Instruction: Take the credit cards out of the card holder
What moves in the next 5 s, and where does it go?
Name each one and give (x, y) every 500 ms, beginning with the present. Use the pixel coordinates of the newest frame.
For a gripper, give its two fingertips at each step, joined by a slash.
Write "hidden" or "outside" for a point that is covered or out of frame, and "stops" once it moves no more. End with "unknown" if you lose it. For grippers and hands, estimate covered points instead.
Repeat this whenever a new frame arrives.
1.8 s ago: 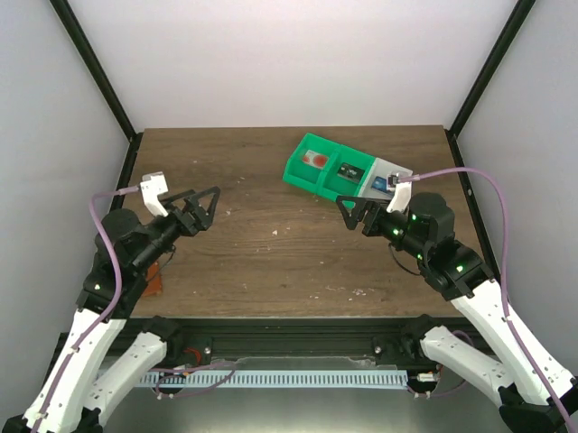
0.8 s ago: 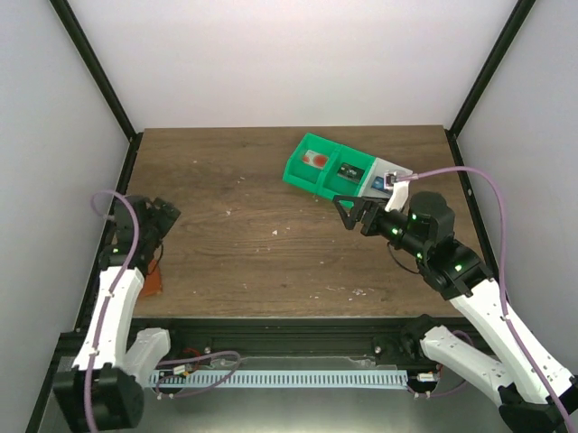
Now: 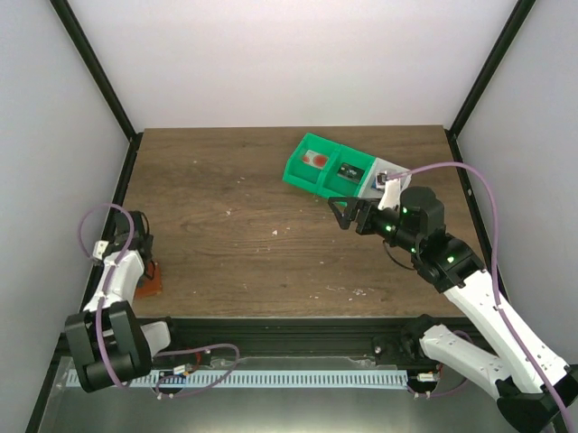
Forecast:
brown leather card holder: (147, 280) (149, 277) (183, 268) (218, 258) (226, 256) (227, 256) (238, 253) (249, 250) (255, 249) stops
robot's left gripper: (128, 277)/(135, 245) (139, 276)/(147, 246) (169, 258)/(181, 230) (210, 253)/(225, 226) (211, 247)/(230, 227) (206, 251)/(223, 239) (226, 257)/(237, 251) (240, 250)/(248, 246) (237, 259)/(244, 254) (241, 256)/(246, 253) (241, 256)/(247, 252)
robot's right gripper: (330, 199)/(357, 200) (331, 201)/(359, 202) (332, 201)/(359, 202) (332, 201)/(359, 202) (329, 203)/(356, 205) (328, 207)/(355, 209) (326, 220)/(350, 221) (310, 242)/(318, 244) (274, 243)/(282, 243) (264, 245)/(271, 245) (266, 249)/(267, 249)

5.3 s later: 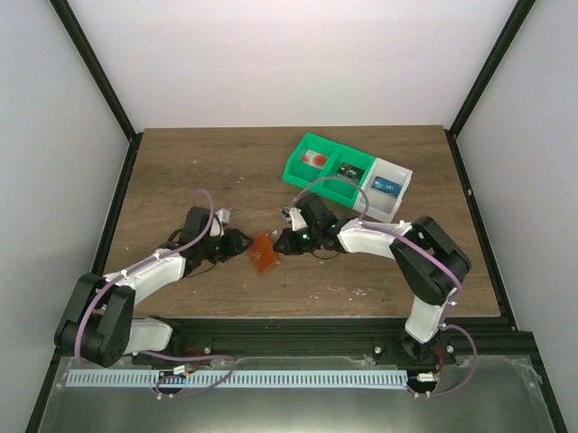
brown leather card holder: (263, 253) (278, 245) (283, 253) (284, 253) (285, 253) (286, 255) (285, 257) (285, 261) (289, 261) (293, 260) (294, 259)
robot's left gripper: (243, 245)/(252, 241) (265, 248)/(273, 245) (268, 255)/(276, 252) (271, 257)/(279, 254) (273, 257)/(280, 254) (273, 257)/(280, 255) (267, 261)/(273, 260) (267, 265)/(273, 263) (271, 266)/(271, 266) (275, 258)/(275, 258) (277, 256)/(277, 256)
robot's right gripper: (274, 248)/(274, 248) (287, 239)/(287, 239) (291, 251)/(291, 251) (291, 250)/(291, 250) (290, 250)/(290, 250) (291, 251)/(291, 251) (291, 253)/(291, 253) (295, 257)/(295, 257) (298, 260)/(303, 261) (294, 257)/(310, 257) (287, 264)/(304, 262)

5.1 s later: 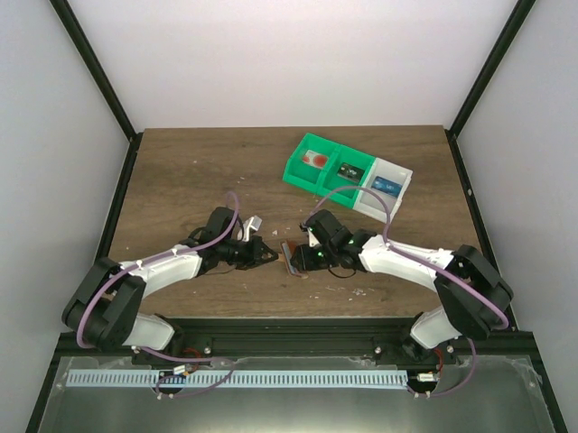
brown leather card holder: (294, 259) (294, 258) (297, 261) (297, 265) (296, 268) (297, 267) (299, 268) (300, 268) (302, 269) (302, 271) (302, 275)
robot's left gripper: (277, 256)/(277, 256) (274, 258)/(274, 258) (269, 264)/(269, 264) (270, 267)/(270, 267) (272, 266)/(272, 266) (273, 263)/(273, 263) (269, 264)/(271, 263) (276, 255)/(286, 251) (284, 253)/(290, 251) (288, 257)/(288, 257) (285, 262)/(285, 262)
robot's right gripper: (292, 262)/(304, 260) (307, 258)/(312, 257) (316, 261)/(316, 261) (321, 273)/(327, 273) (296, 244)/(305, 244) (289, 264)/(299, 264) (304, 276)/(308, 276) (304, 277)/(305, 277) (304, 278)/(306, 278) (303, 278)/(307, 278) (295, 274)/(311, 275)

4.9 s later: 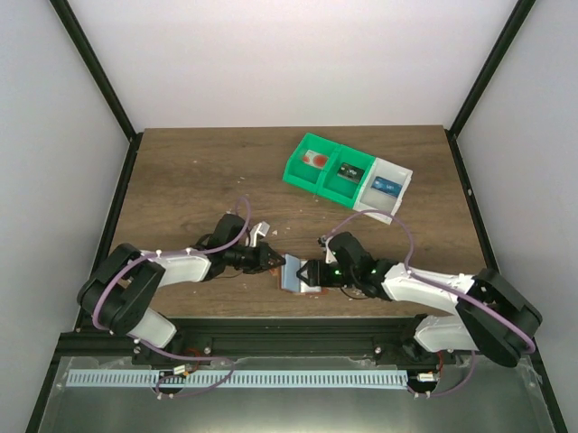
robot's right gripper: (297, 274)/(312, 275) (285, 277)/(302, 279) (283, 280)/(299, 282) (284, 282)/(295, 283) (289, 282)/(298, 283) (297, 280)/(303, 281) (313, 282)/(318, 282) (311, 271)/(320, 272) (289, 280)/(303, 280) (282, 287)/(297, 286) (283, 287)/(297, 287)

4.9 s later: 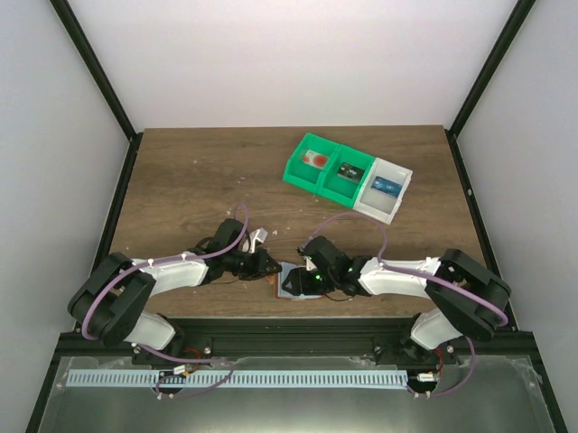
robot's right gripper: (283, 287)/(296, 287) (286, 286)/(298, 286) (285, 285)/(298, 285) (282, 285)/(297, 286) (280, 285)/(296, 286) (284, 284)/(295, 285) (301, 282)/(313, 283) (289, 273)/(303, 273) (282, 269)/(297, 270) (281, 274)/(297, 275) (287, 282)/(298, 283)

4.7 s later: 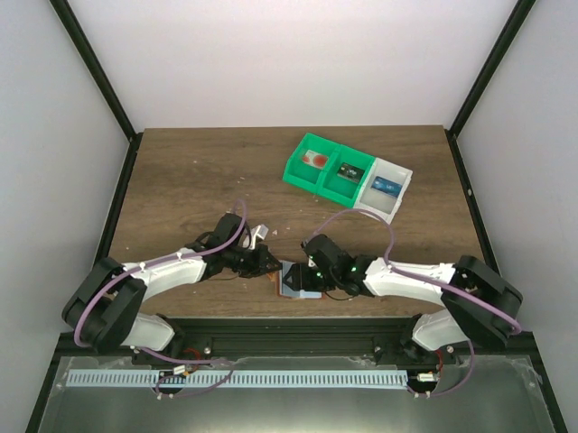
robot's left gripper: (281, 266)/(281, 266) (281, 267)/(281, 267) (282, 269)/(282, 269) (277, 268)/(282, 266) (280, 251)/(282, 250) (276, 276)/(276, 276) stops
robot's right gripper: (284, 280)/(299, 281) (293, 284)/(304, 284) (312, 277)/(324, 277) (294, 276)/(300, 276) (299, 281)/(304, 282) (296, 284)/(300, 284) (296, 283)/(298, 283) (295, 284)/(297, 284) (296, 285)/(296, 285) (301, 286)/(301, 286) (309, 284)/(309, 284)

